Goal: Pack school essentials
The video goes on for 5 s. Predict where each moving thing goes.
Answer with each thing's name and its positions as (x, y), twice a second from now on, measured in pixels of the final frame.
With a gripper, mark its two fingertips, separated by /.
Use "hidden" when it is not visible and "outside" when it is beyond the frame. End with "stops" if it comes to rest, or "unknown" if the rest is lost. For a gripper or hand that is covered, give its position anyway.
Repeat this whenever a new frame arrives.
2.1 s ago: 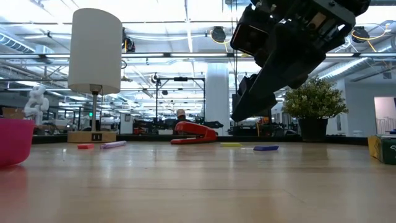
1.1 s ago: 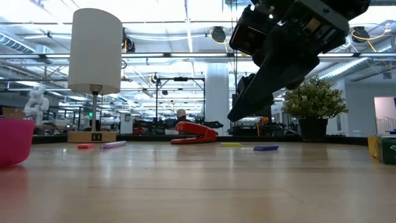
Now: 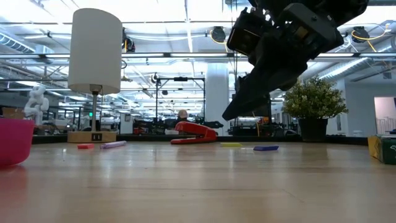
pink plastic box: (15, 142) (15, 142) (15, 142) (14, 142) (18, 142) (24, 143) (28, 143) stops
dark purple eraser: (266, 148) (266, 148) (266, 148) (266, 148) (266, 148) (266, 148) (266, 148) (264, 148) (260, 147) (265, 139) (271, 128)
robot's left gripper: outside outside outside outside outside outside (77, 28)/(75, 27) (158, 47)/(157, 45) (185, 45)/(186, 44) (182, 45)/(182, 43) (207, 47)/(208, 45)
robot's right gripper: (235, 102)/(226, 117) (249, 76)/(240, 91) (248, 62)/(239, 79) (247, 61)/(239, 79) (264, 102)/(255, 105) (268, 125)/(260, 125) (273, 137)/(262, 136) (268, 147)/(257, 145) (269, 159)/(263, 159) (263, 147)/(260, 148) (265, 125)/(260, 129)

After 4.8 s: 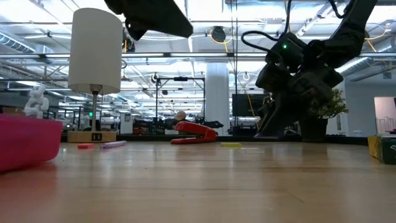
dark purple eraser: (268, 133) (275, 110) (277, 79) (276, 68) (277, 67) (229, 47) hidden hidden hidden hidden hidden
robot's left gripper: (190, 35)/(190, 33) (232, 74)/(238, 81) (255, 62)/(260, 75) (264, 57)/(266, 62) (264, 60)/(266, 62) (235, 59)/(236, 59) outside outside outside outside outside
robot's right gripper: (262, 133)/(258, 135) (270, 108)/(264, 115) (265, 64)/(257, 74) (262, 58)/(254, 69) (256, 52)/(243, 79) (268, 69)/(250, 101) (280, 102)/(257, 120) (280, 103)/(253, 116) (279, 102)/(252, 115) (269, 105)/(247, 115) (253, 104)/(239, 112)

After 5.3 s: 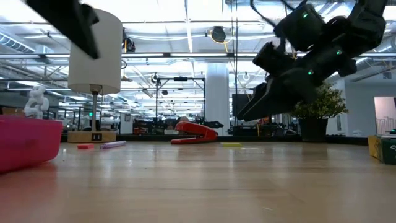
yellow eraser: (231, 144) (231, 144) (231, 144) (231, 144) (231, 144) (234, 139) (238, 124) (238, 90) (233, 60) (232, 48) (233, 44)
robot's left gripper: (96, 60)/(91, 56) (132, 77)/(130, 79) (155, 78)/(156, 78) (168, 61)/(169, 59) (173, 57)/(173, 54) (172, 59)/(172, 56) (172, 59)/(171, 56) (185, 46)/(182, 44) (214, 50)/(214, 61) (231, 42)/(233, 49) (232, 43)/(232, 44)
robot's right gripper: (243, 117)/(238, 117) (237, 117)/(237, 119) (230, 123)/(231, 124) (233, 144)/(232, 143) (233, 148)/(233, 148) (232, 147)/(232, 147) (230, 120)/(229, 123) (234, 94)/(232, 100) (231, 46)/(226, 55) (225, 42)/(221, 51) (225, 39)/(221, 54)

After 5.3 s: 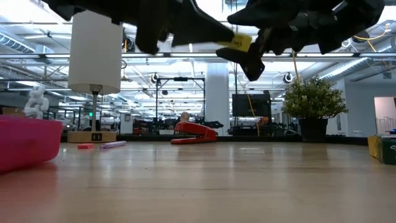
yellow eraser: (235, 41) (200, 13) hidden hidden hidden hidden hidden hidden hidden hidden hidden
robot's left gripper: (231, 35)/(232, 36) (200, 10)/(200, 9) outside outside outside outside outside outside (88, 105)/(89, 107) (93, 114)/(106, 115) (71, 139)/(93, 138)
robot's right gripper: (228, 23)/(218, 53) (258, 22)/(242, 51) (274, 28)/(253, 52) (277, 29)/(256, 52) (278, 29)/(256, 51) (278, 29)/(256, 52) (278, 29)/(256, 52) (276, 30)/(255, 53) (274, 35)/(254, 55) stops

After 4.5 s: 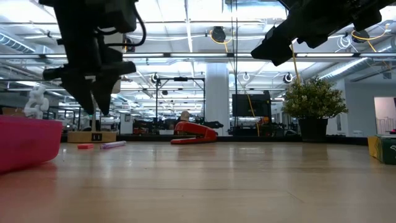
coral red eraser: (85, 146) (85, 146) (85, 146) (85, 146) (85, 146) (82, 144) (75, 105) (24, 50) hidden hidden hidden
robot's left gripper: (93, 114)/(106, 115) (71, 139)/(93, 138) (76, 144)/(97, 142) (77, 149)/(92, 149) (84, 149)/(92, 149) (83, 145)/(89, 145) (87, 109)/(92, 107) (32, 63)/(19, 54) outside outside outside
robot's right gripper: (274, 35)/(254, 55) (273, 35)/(253, 53) (269, 27)/(249, 45) (270, 26)/(249, 45) (270, 26)/(249, 46) (270, 26)/(249, 46) (270, 28)/(250, 47) (271, 29)/(250, 48) (271, 28)/(251, 48) stops

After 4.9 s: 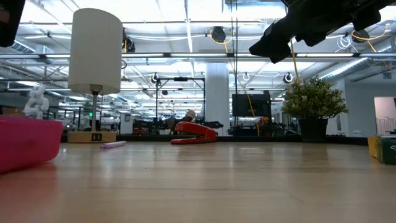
lavender pen: (113, 145) (113, 145) (113, 145) (113, 145) (113, 145) (113, 145) (113, 145) (116, 145) (116, 141) (108, 126) (82, 84)
robot's left gripper: outside outside (126, 67)/(121, 69) (141, 43)/(144, 37) (124, 63)/(132, 58) (111, 106)/(125, 105) (105, 130)/(121, 132) (114, 144)/(123, 145) (117, 144)/(119, 144) (121, 128)/(123, 129) (100, 85)/(101, 84)
robot's right gripper: (273, 31)/(252, 51) (273, 30)/(252, 50) (262, 39)/(247, 54) (264, 42)/(248, 56) (258, 28)/(242, 43) stops

